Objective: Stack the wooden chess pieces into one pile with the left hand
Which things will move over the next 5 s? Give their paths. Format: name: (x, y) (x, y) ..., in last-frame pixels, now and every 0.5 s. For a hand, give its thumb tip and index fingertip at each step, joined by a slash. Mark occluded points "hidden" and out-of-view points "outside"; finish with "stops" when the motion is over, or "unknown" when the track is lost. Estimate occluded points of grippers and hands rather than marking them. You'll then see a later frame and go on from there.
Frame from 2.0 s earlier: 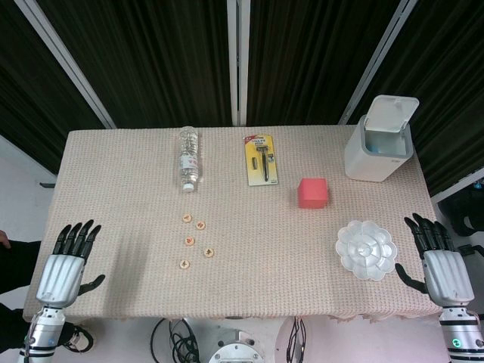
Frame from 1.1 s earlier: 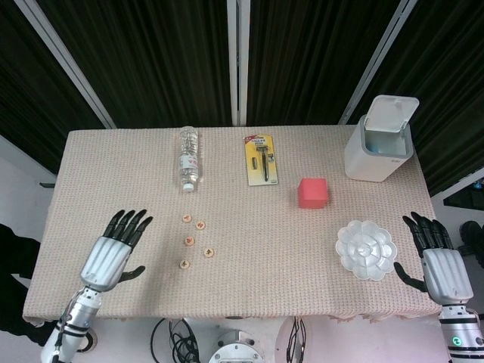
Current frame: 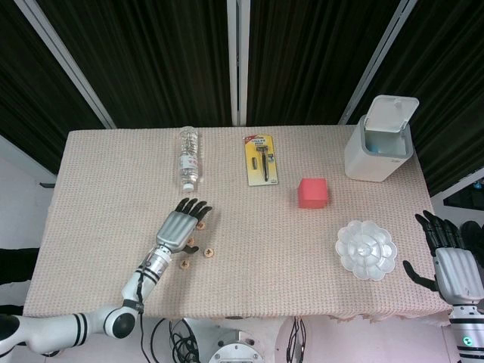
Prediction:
round wooden chess piece: (200, 225) (200, 225) (200, 225) (200, 225) (200, 225) (198, 220) (188, 219) stops
left robot hand: (197, 248)/(211, 208) (199, 239)/(209, 211) (199, 233)/(206, 215) (197, 231)/(202, 218) (197, 231)/(201, 220) (196, 225)/(199, 214) (186, 223)/(188, 213) (185, 223)/(188, 213) (185, 223)/(189, 209) (169, 228)/(172, 212) (173, 248)/(178, 231)

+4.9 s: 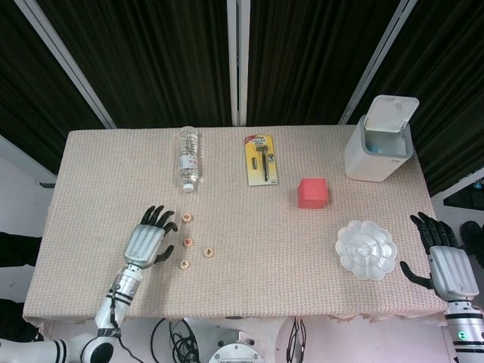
wooden chess piece with red character: (188, 242) (188, 242) (188, 242) (188, 242) (188, 243) (188, 244) (188, 241) (186, 227) (187, 219) stops
left robot hand: (172, 247)/(176, 230) (180, 252)/(185, 236) (188, 250)/(193, 234) (185, 248)/(189, 234) (185, 247)/(187, 238) (186, 248)/(190, 238) (186, 246)/(189, 235) (184, 232)/(187, 221) (185, 224)/(188, 214) (184, 224)/(187, 213) (183, 222)/(186, 209)

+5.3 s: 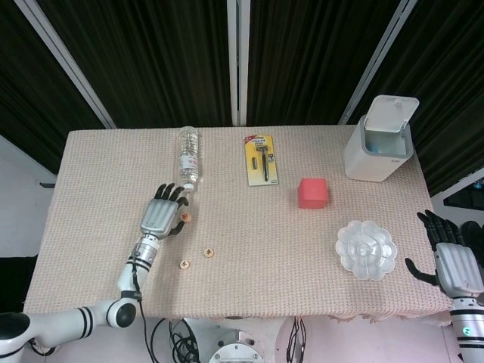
wooden chess piece with black character: (185, 264) (185, 264) (185, 264) (185, 264) (185, 264) (184, 265) (182, 262) (179, 249) (184, 227) (188, 219) (185, 217)
left robot hand: (182, 222)/(187, 205) (175, 249)/(179, 230) (173, 272)/(177, 254) (179, 275)/(183, 257) (182, 272)/(185, 259) (182, 271)/(184, 260) (181, 267)/(181, 257) (178, 254)/(179, 244) (182, 233)/(184, 221) (187, 223)/(188, 213) (185, 222)/(185, 212)

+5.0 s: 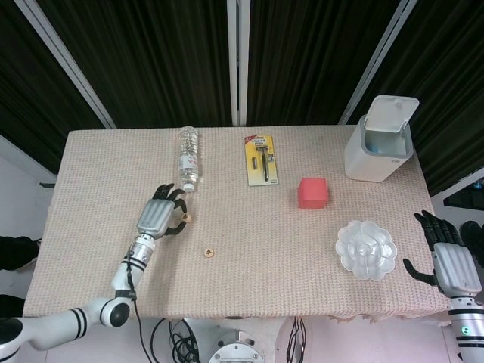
wooden chess piece with black character: (209, 253) (209, 253) (209, 253) (209, 253) (209, 253) (209, 253) (209, 253) (209, 253) (208, 253) (206, 253) (188, 233)
left robot hand: (185, 222)/(185, 212) (183, 221)/(185, 211) (184, 222)/(188, 206) (193, 240)/(201, 222) (206, 265)/(217, 247) (203, 259)/(214, 242) (204, 258)/(212, 245) (206, 257)/(212, 247) (206, 257)/(211, 248) (204, 258)/(209, 248) (186, 239)/(190, 228)

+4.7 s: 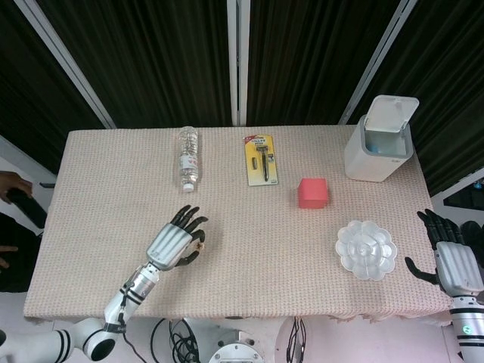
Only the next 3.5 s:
wooden chess piece with black character: (199, 247) (180, 224) (181, 218) stops
left robot hand: (197, 252)/(202, 241) (179, 230)/(182, 219) (181, 223)/(183, 213) (185, 220)/(188, 209) (183, 220)/(186, 210) (183, 220)/(186, 209) (173, 226)/(177, 205) (127, 250)/(127, 210)

